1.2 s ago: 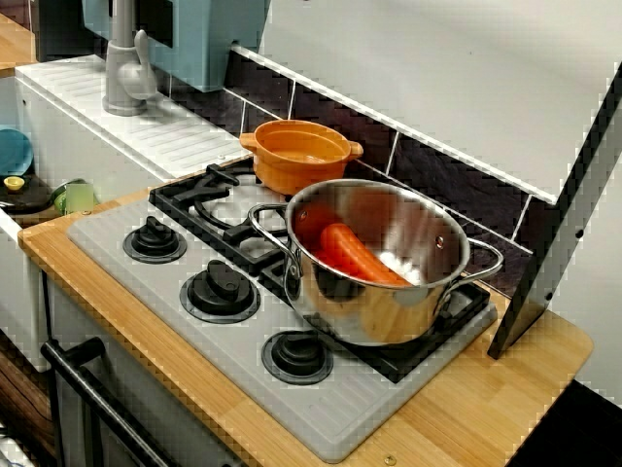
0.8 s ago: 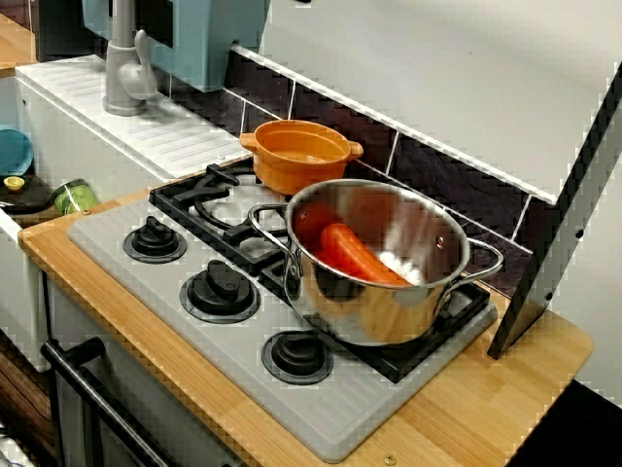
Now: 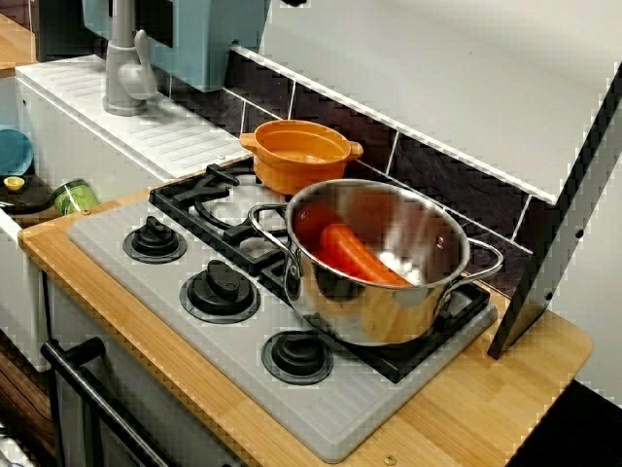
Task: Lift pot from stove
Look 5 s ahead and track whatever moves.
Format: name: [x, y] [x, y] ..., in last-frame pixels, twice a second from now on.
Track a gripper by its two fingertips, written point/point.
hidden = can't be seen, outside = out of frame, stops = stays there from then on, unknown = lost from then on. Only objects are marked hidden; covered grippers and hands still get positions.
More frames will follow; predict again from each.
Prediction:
black robot gripper: outside [293, 42]/[283, 25] [290, 84]/[336, 52] [274, 102]/[317, 73] [269, 129]/[310, 103] [269, 142]/[309, 117] [267, 152]/[308, 127] [264, 157]/[306, 133] [260, 162]/[303, 139] [255, 172]/[299, 150] [250, 179]/[294, 156]

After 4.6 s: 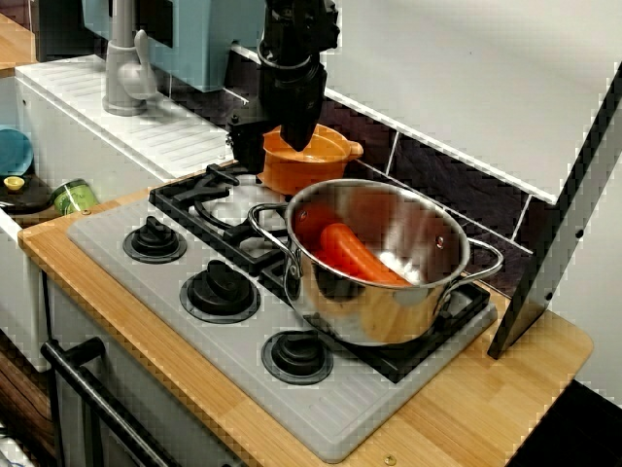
orange pot: [301, 156] [301, 156] [301, 156] [301, 156] [300, 146] [295, 132] [300, 85] [306, 22] [306, 4] [303, 0] [294, 0]
black robot gripper: [254, 174]/[298, 152] [250, 180]/[295, 156] [251, 183]/[296, 159] [254, 185]/[294, 162] [259, 172]/[285, 154] [259, 153]/[275, 140] [263, 104]/[280, 91] [267, 40]/[283, 28] [266, 16]/[282, 7] [265, 5]/[282, 0] outside

